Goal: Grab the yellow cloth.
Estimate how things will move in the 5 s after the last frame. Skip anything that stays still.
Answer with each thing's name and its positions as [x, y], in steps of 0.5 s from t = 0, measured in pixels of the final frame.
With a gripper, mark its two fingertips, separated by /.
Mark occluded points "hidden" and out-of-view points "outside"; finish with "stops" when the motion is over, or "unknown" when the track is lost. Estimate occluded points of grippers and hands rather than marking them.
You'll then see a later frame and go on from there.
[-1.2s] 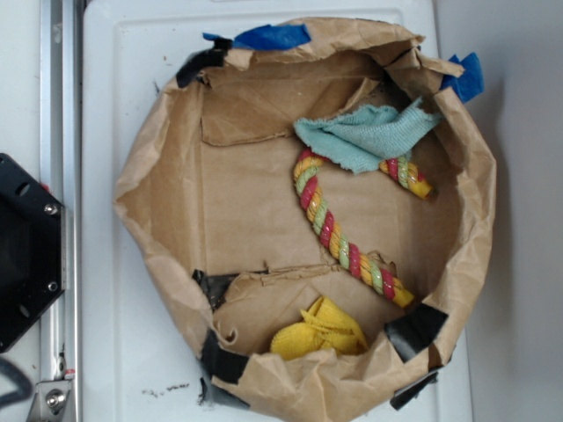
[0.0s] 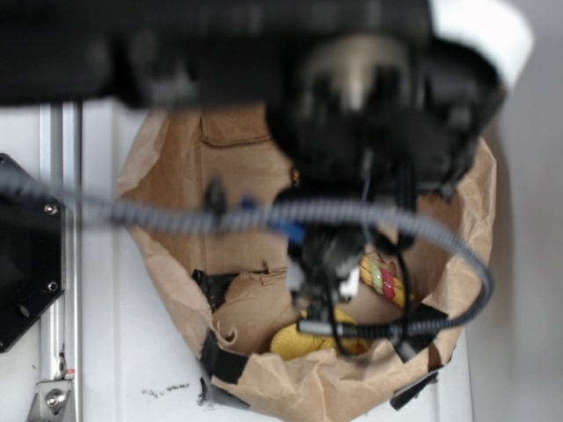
yellow cloth: [320, 333] [320, 333] [320, 333] [318, 339] [317, 343] [324, 347] [331, 346] [339, 332] [359, 293] [350, 246] [341, 199]
robot's right gripper: [345, 155]/[331, 273] [355, 198]/[281, 274] [359, 233]/[275, 264] [360, 292]/[279, 314] [354, 358]/[272, 377] [342, 366]/[267, 389] [361, 358]/[309, 376] [326, 357]/[300, 371] [380, 294]/[360, 310] [382, 212]/[371, 238] [320, 205]/[318, 237]

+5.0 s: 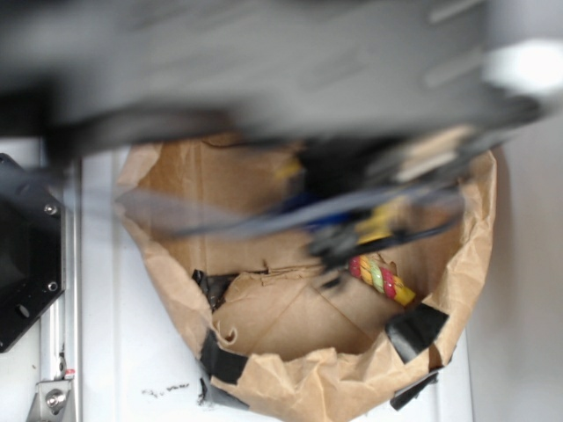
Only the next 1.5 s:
yellow cloth: [341, 199] [285, 221] [271, 226] [321, 205]
robot's right gripper: [320, 205]/[318, 237] [205, 226]/[204, 260] [215, 202]/[218, 235] [271, 180]/[274, 211]

